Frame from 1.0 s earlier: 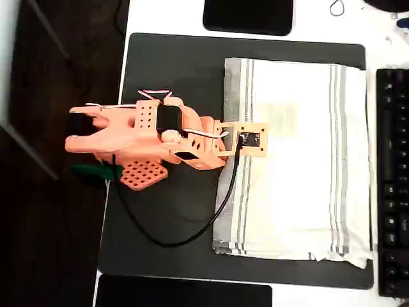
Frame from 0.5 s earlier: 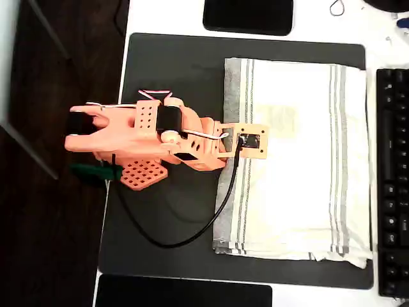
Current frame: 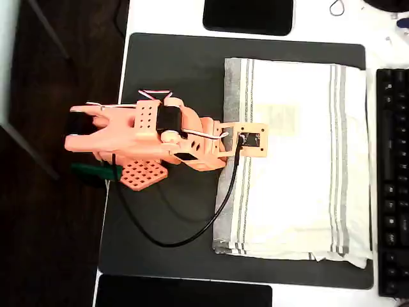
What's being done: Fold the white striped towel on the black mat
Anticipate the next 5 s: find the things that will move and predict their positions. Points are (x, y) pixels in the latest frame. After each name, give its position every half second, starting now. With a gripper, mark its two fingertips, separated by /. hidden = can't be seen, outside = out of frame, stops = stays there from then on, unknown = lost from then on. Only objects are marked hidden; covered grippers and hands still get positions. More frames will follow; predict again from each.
white striped towel: (293, 160) (293, 160) (293, 160) (293, 160) (293, 160) (293, 160) (293, 160) (293, 157) (293, 164) (297, 199) (295, 204)
gripper: (197, 165)/(197, 165) (200, 157)/(200, 157) (216, 129)/(216, 129) (238, 98)/(238, 98) (262, 68)/(261, 67) (271, 76)/(271, 61) (269, 81)/(269, 80) (267, 66)/(267, 66) (266, 101)/(266, 101) (258, 198)/(258, 198) (267, 254)/(273, 239)

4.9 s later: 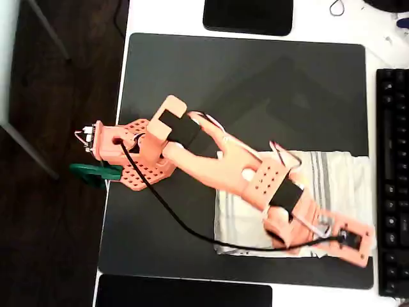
gripper: (268, 250)/(272, 240) (251, 250)/(257, 235) (231, 210)/(232, 205) (211, 165)/(211, 164) (196, 154)/(196, 154) (201, 161)/(201, 161) stops

